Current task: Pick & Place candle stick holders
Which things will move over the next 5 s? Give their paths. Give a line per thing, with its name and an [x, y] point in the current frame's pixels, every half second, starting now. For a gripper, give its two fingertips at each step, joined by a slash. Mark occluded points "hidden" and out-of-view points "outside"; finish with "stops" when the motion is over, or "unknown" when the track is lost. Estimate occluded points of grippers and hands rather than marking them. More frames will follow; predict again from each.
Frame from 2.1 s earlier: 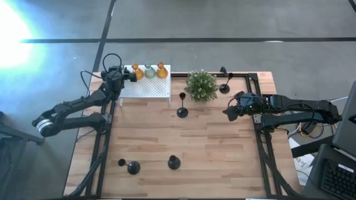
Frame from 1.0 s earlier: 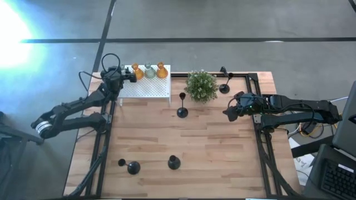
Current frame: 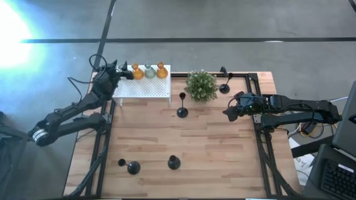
robot's left gripper: [117, 60]/[126, 61] [110, 48]/[119, 51] [112, 52]/[114, 63] [114, 73]/[110, 80] [119, 80]/[119, 80] [135, 88]/[135, 88] [149, 94]/[149, 94] [153, 93]/[153, 95] [163, 97]/[164, 103] [175, 100]/[176, 106] [182, 100]/[183, 106]
robot's right gripper: [222, 111]/[227, 110] [222, 111]/[226, 109] [216, 100]/[217, 97] [227, 79]/[228, 73] [210, 88]/[211, 83] [207, 102]/[208, 99] [195, 109]/[196, 106] [190, 106]/[192, 103] [196, 106]/[197, 102] [211, 95]/[212, 93] [213, 96]/[215, 94]

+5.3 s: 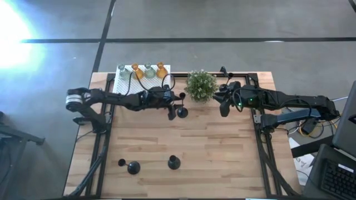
tall black candlestick holder: [182, 107] [181, 101] [180, 94] [174, 84] [165, 77] [161, 75] stops
robot's left gripper: [182, 99]/[184, 105] [185, 98]/[186, 100] [185, 89]/[185, 90] [176, 74]/[176, 74] [165, 67]/[166, 67] [161, 66]/[162, 66] [160, 65]/[160, 65] [160, 65]/[160, 66] [158, 64]/[160, 67] [155, 63]/[160, 68] [143, 67]/[148, 74]

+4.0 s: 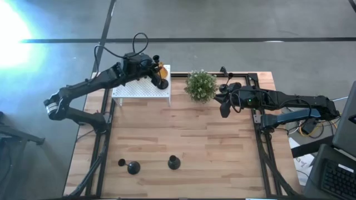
medium black candlestick holder: [226, 84] [226, 84] [226, 84] [226, 84] [226, 84] [226, 84] [226, 84] [229, 83] [233, 81] [217, 87] [201, 94]
robot's left gripper: [158, 64]/[160, 67] [155, 63]/[160, 68] [143, 67]/[148, 74] [120, 65]/[124, 73] [107, 62]/[112, 69] [106, 61]/[111, 68] [105, 61]/[111, 68] [105, 61]/[111, 68] [111, 67]/[114, 75] [137, 79]/[137, 88] [159, 88]/[157, 97]
robot's right gripper: [214, 97]/[215, 95] [214, 97]/[215, 95] [216, 98]/[217, 97] [232, 97]/[234, 96] [226, 90]/[233, 89] [223, 87]/[230, 86] [223, 81]/[229, 80] [230, 79]/[230, 79] [236, 72]/[236, 72] [219, 80]/[219, 80] [198, 91]/[198, 91]

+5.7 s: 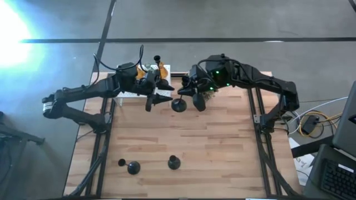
medium black candlestick holder: [181, 96] [172, 94] [172, 93] [172, 92] [164, 88] [151, 80] [143, 84] [144, 84] [146, 82] stops
robot's left gripper: [173, 89]/[172, 98] [173, 89]/[172, 98] [173, 92]/[172, 95] [173, 94]/[173, 94] [169, 87]/[169, 88] [153, 77]/[153, 78] [145, 83]/[145, 83] [145, 83]/[146, 84] [149, 82]/[150, 82] stops
robot's right gripper: [180, 92]/[180, 92] [170, 91]/[170, 91] [169, 90]/[169, 89] [169, 90]/[169, 90] [177, 92]/[178, 85] [196, 83]/[198, 77] [210, 68]/[215, 64] [214, 72]/[218, 68] stops

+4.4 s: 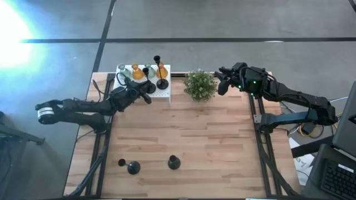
robot's left gripper: [150, 81]/[151, 81] [149, 80]/[152, 82] [147, 79]/[150, 81] [143, 88]/[145, 91] [138, 105]/[137, 109] [126, 108]/[125, 110] [123, 106]/[123, 108] [142, 125]/[142, 126] [154, 132]/[154, 132] [165, 137]/[165, 138] [167, 145]/[167, 145]
robot's right gripper: [216, 71]/[219, 69] [216, 71]/[219, 69] [216, 71]/[219, 69] [213, 80]/[215, 77] [206, 108]/[206, 106] [201, 133]/[201, 133] [193, 158]/[193, 157] [198, 142]/[198, 142] [207, 118]/[207, 117] [213, 124]/[213, 123] [225, 117]/[225, 117]

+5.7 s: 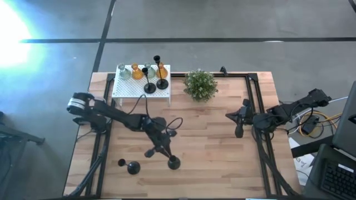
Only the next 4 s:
short black candlestick holder: [174, 162] [174, 162] [174, 162] [174, 162] [174, 162] [171, 158] [161, 128] [125, 87] [127, 87]
robot's left gripper: [172, 157]/[171, 158] [176, 157]/[172, 161] [176, 160]/[172, 163] [177, 161]/[172, 165] [176, 162]/[173, 164] [175, 162]/[174, 162] [164, 122]/[164, 123] [127, 84]/[128, 84] [128, 84]/[128, 84]

